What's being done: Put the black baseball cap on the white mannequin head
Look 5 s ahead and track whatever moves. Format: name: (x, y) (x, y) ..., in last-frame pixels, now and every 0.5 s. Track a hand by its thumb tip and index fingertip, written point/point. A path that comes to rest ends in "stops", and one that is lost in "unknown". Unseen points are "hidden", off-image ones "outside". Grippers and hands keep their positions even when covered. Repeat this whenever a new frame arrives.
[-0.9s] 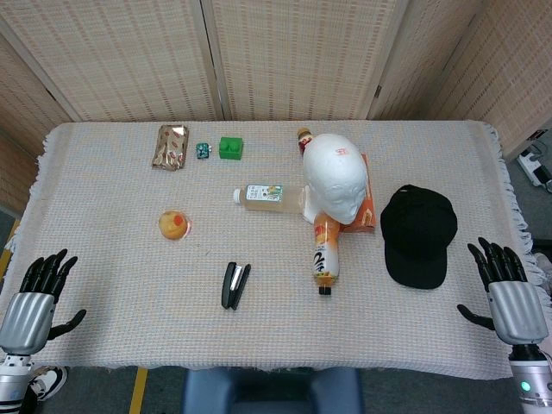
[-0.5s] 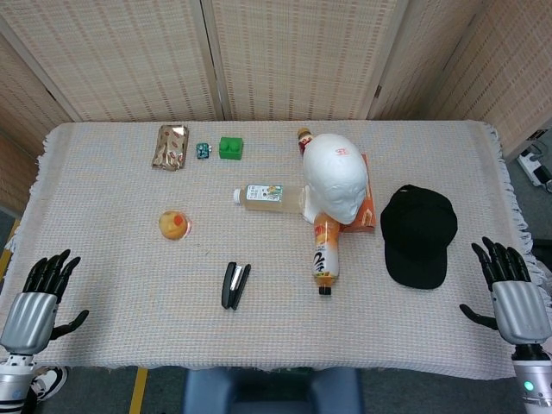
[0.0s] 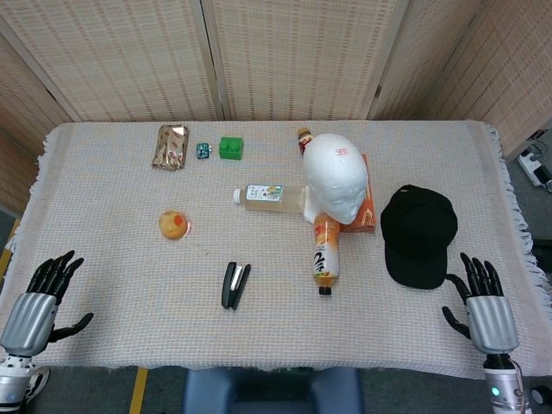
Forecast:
black baseball cap: (418, 235) (418, 235) (418, 235) (418, 235) (419, 233) (423, 228) (440, 211) (465, 188) (437, 140) (367, 125) (341, 162)
left robot hand: (91, 314)/(83, 259) (87, 316)/(75, 259) (86, 316)/(74, 258) (83, 312)/(68, 255) (81, 309)/(65, 252) (77, 305)/(58, 249) (75, 305)/(56, 249) (77, 305)/(59, 250) (78, 303)/(60, 248) (75, 299)/(57, 244) (73, 301)/(53, 245)
right robot hand: (444, 308)/(447, 276) (432, 307)/(439, 282) (422, 297)/(433, 276) (418, 290)/(428, 270) (419, 282)/(429, 266) (430, 274)/(438, 258) (464, 251)/(470, 241) (491, 222)/(496, 215) (464, 171)/(470, 163) (389, 158)/(396, 151) (354, 206)/(359, 195)

